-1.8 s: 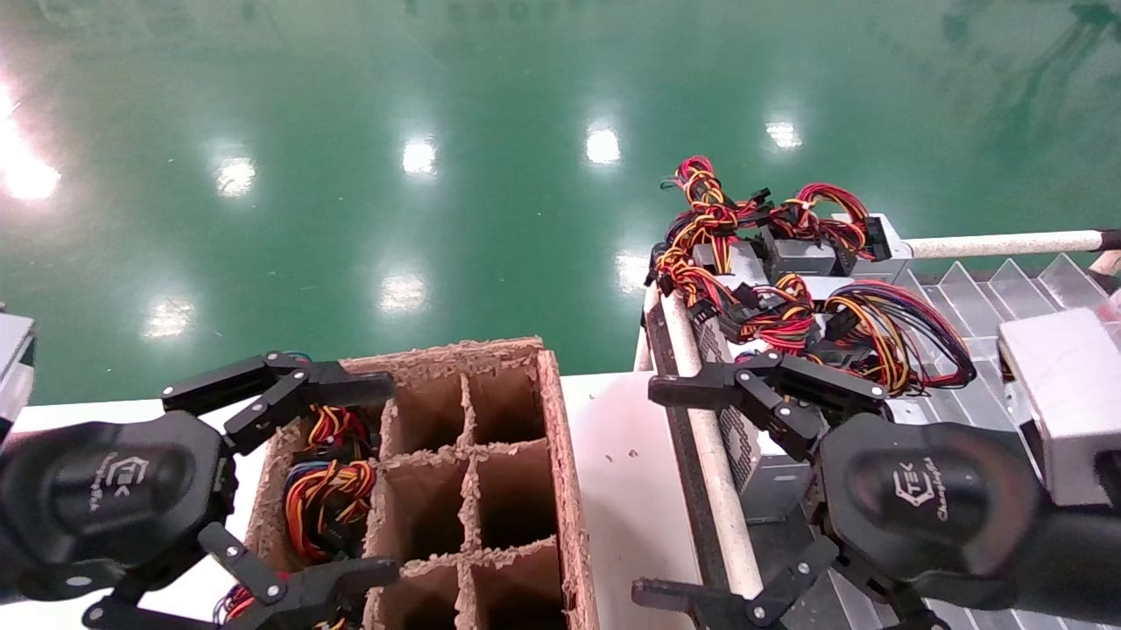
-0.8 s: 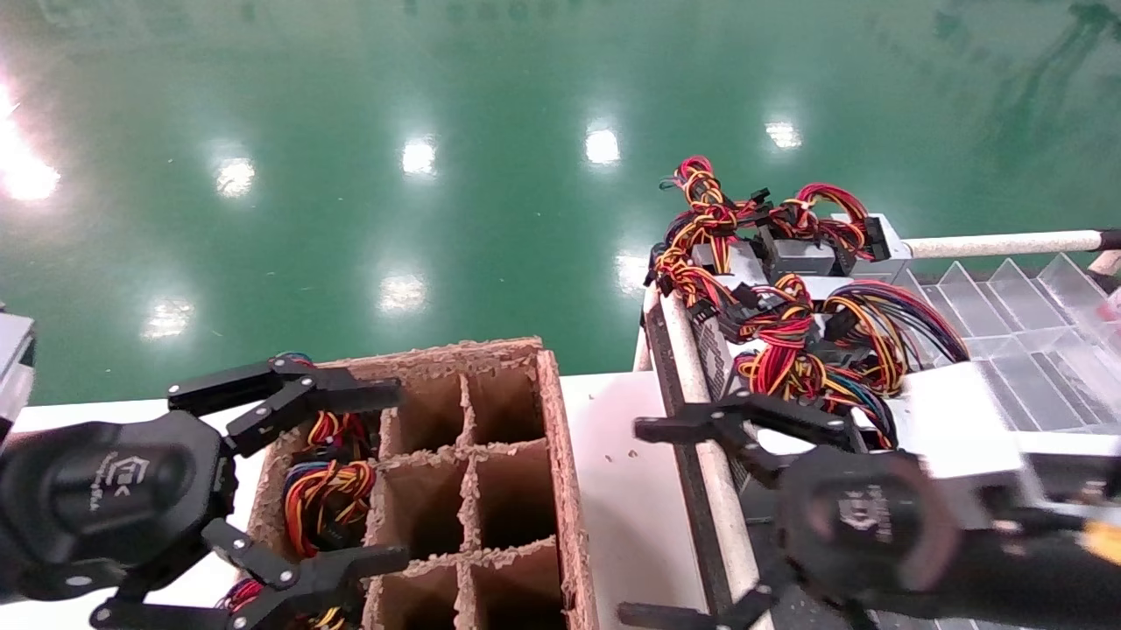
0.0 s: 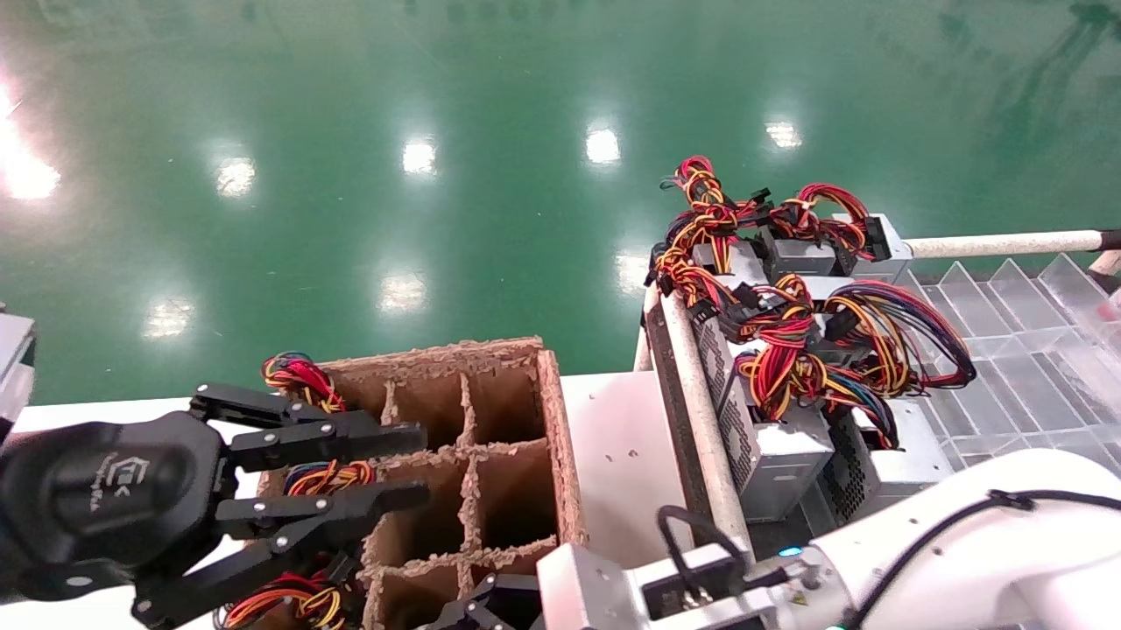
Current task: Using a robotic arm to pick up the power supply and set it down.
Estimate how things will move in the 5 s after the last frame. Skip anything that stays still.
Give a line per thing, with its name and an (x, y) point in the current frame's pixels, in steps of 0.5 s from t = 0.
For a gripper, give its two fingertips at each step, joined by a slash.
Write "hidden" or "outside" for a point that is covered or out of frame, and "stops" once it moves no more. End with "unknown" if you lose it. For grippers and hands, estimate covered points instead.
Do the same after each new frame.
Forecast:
grey power supply with coloured cables: hidden hidden hidden hidden hidden (319, 619) (613, 481) (883, 347) (1027, 251) (1049, 262) (1032, 276)
robot's left gripper: (424, 501)/(421, 435) (427, 475)/(426, 459) stops
robot's right gripper: outside outside outside outside outside (381, 623)/(381, 602) (657, 296)/(656, 279) (1080, 77)/(1083, 67) outside outside outside

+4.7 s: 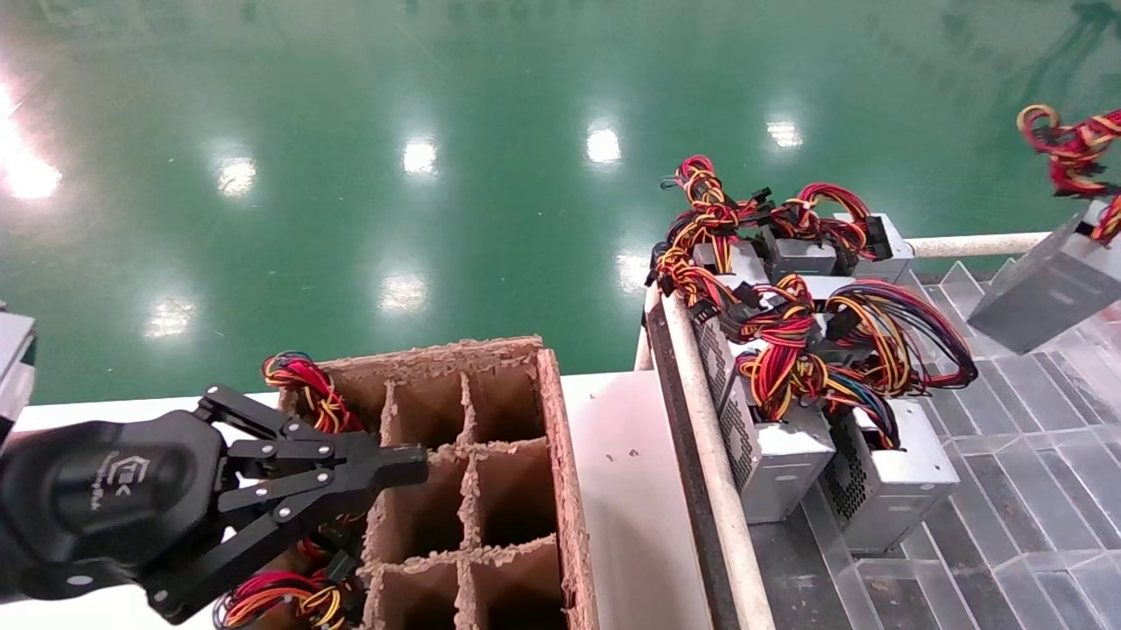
grey power supply with coloured cables: (1058, 266) (1014, 283) (970, 301) (957, 308) (937, 307) (907, 309) (886, 307) (876, 306) stops
robot's left gripper: (427, 471)/(427, 462) (427, 471)/(427, 462) (427, 471)/(427, 462) (427, 471)/(427, 462) (427, 471)/(427, 462) (427, 471)/(427, 462) (427, 471)/(427, 462) (427, 471)/(427, 462) (427, 471)/(427, 462) (427, 475)/(426, 458) (424, 501)/(422, 435)
robot's right gripper: outside (1106, 150)/(1111, 146) (1062, 169)/(1066, 164) (1053, 182)/(1058, 177) (1027, 181)/(1032, 176) (971, 206)/(975, 201) (928, 221)/(932, 216) (890, 198)/(901, 181) (840, 184)/(865, 137) (773, 268)/(800, 193) (725, 356)/(745, 260)

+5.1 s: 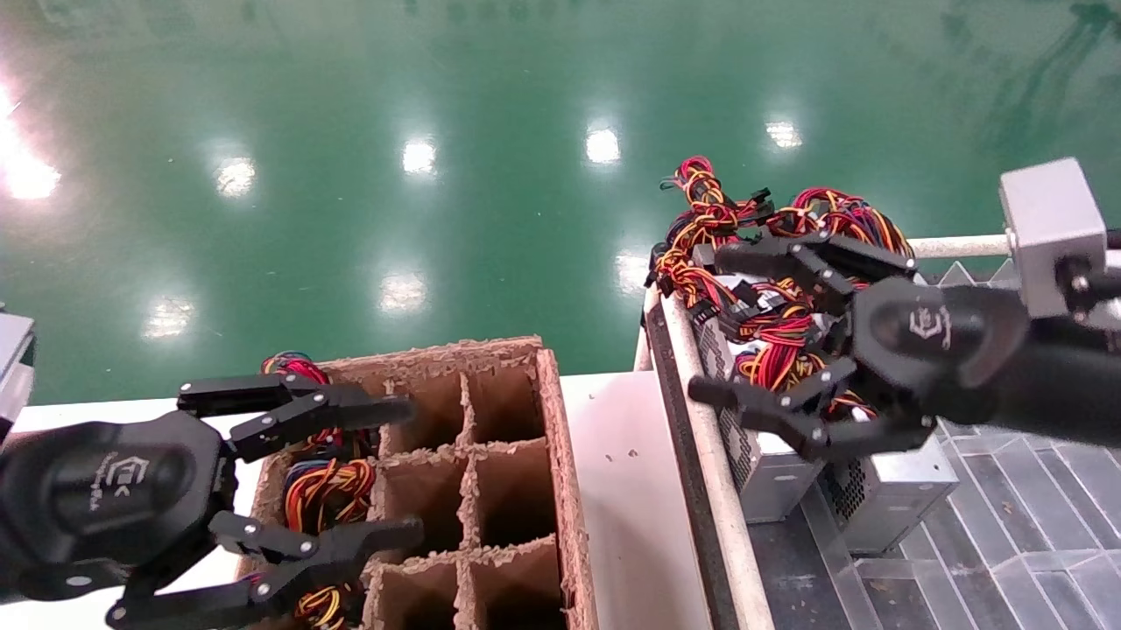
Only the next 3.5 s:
robot's left gripper: (421, 510)/(419, 428) (404, 553)/(402, 399) (394, 568)/(393, 390) stops
robot's right gripper: (717, 376)/(735, 276) (682, 506)/(692, 370) (667, 595)/(672, 431) (669, 581)/(675, 421) stops

